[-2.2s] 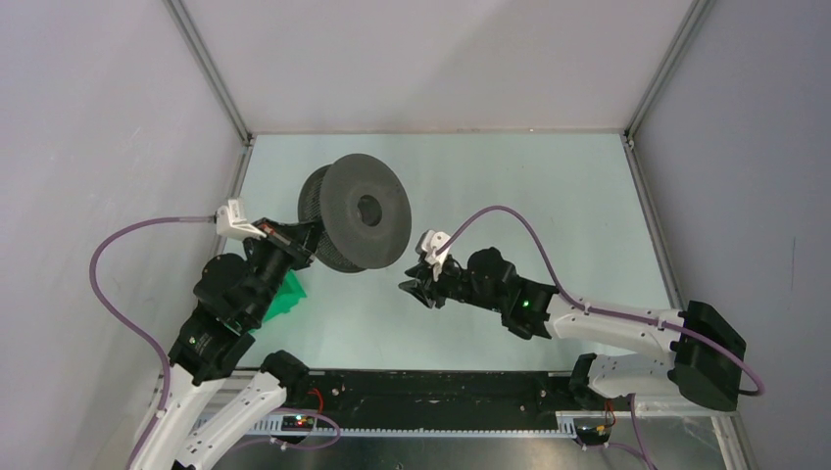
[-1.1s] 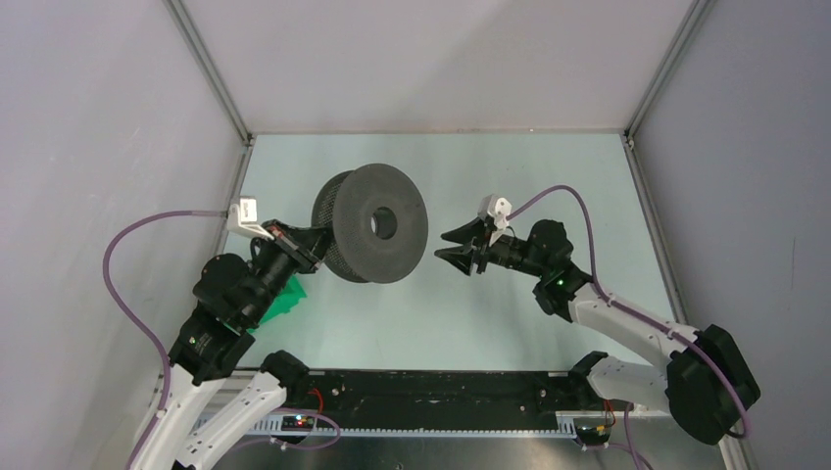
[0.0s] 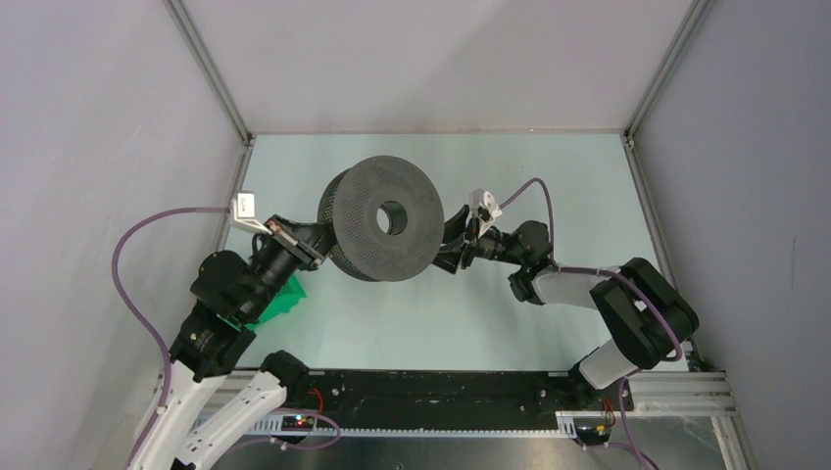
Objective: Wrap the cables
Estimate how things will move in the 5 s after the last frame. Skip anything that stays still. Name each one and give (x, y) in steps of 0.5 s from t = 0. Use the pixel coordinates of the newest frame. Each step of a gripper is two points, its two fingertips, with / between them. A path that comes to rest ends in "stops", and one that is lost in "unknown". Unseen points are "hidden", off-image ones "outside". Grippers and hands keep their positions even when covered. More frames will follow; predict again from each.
dark grey spool: (382, 218) (381, 213) (379, 207) (382, 205) (378, 195) (369, 187) (361, 178) (358, 177) (359, 179) (363, 180) (372, 186)
thin green cable: (388, 221) (391, 222) (393, 227) (392, 225) (384, 204) (373, 190) (365, 180) (361, 177) (362, 179) (366, 180) (373, 186)
robot's right gripper: (417, 252)/(419, 236) (416, 245)/(416, 245) (412, 282)/(412, 282) (406, 285)/(406, 285) (381, 247)/(381, 247) (374, 224)/(374, 224) (365, 207)/(365, 207) (366, 212)/(367, 212) (376, 215)/(379, 215) (386, 215)/(390, 216) (403, 216)/(407, 216)

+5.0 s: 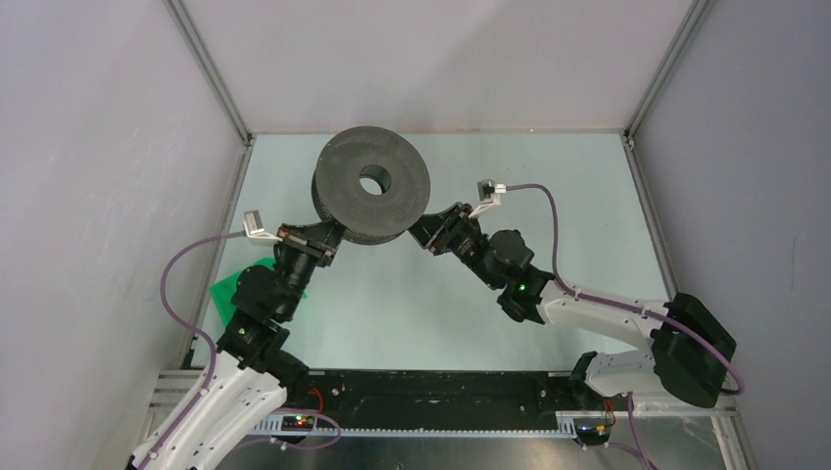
dark grey spool: (371, 186) (375, 185) (373, 177) (369, 173) (365, 175) (362, 174) (364, 176) (372, 179) (393, 187) (420, 198) (453, 215)
thin green cable: (373, 186) (376, 185) (374, 177) (370, 173) (367, 175) (363, 174) (365, 176) (373, 179) (394, 187) (420, 198) (453, 215)
robot's left gripper: (348, 213)/(348, 213) (352, 213)/(352, 213) (352, 205)/(352, 205) (352, 204)/(352, 204) (349, 206)/(349, 206) (349, 208)/(349, 208) (349, 209)/(349, 209) (356, 212)/(356, 212) (362, 212)/(362, 212) (393, 221)/(393, 221) (428, 229)/(428, 229)
robot's right gripper: (402, 216)/(407, 216) (404, 215)/(404, 215) (386, 206)/(386, 206) (379, 197)/(379, 197) (377, 198)/(377, 198) (382, 199)/(385, 201) (391, 203)/(396, 204) (412, 205)/(418, 205) (447, 230)/(454, 230) (499, 217)/(510, 215) (508, 220)/(519, 220)

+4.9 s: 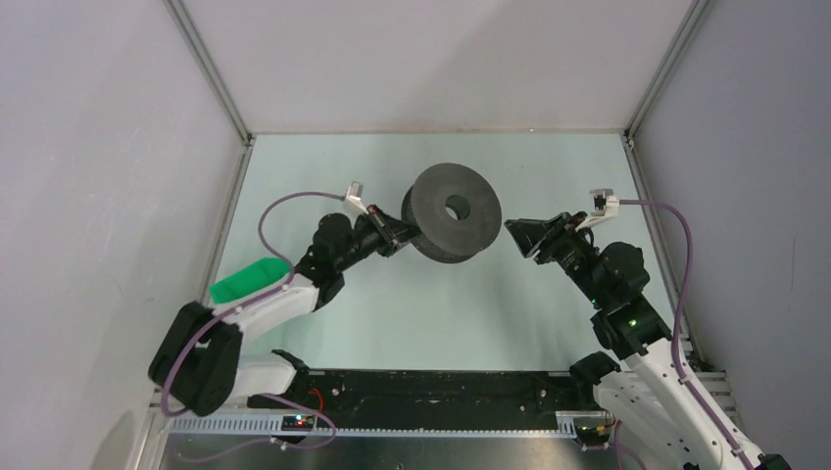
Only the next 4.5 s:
dark grey spool: (452, 213) (459, 231) (458, 241) (452, 242) (448, 244) stops
thin green cable: (452, 213) (459, 231) (458, 241) (452, 242) (448, 244) stops
robot's left gripper: (424, 228)/(424, 228) (438, 247)/(438, 247) (430, 245)/(430, 244) (420, 248)/(423, 244) (409, 255)/(413, 250) (392, 248)/(398, 243) (342, 196)/(371, 192) (331, 221)/(362, 235) (326, 225)/(358, 240) (319, 223)/(352, 236)
robot's right gripper: (508, 220)/(518, 219) (509, 223)/(520, 224) (511, 226)/(523, 226) (513, 227)/(524, 227) (513, 229)/(525, 230) (510, 234)/(526, 235) (513, 249)/(544, 250) (521, 256)/(553, 260) stops

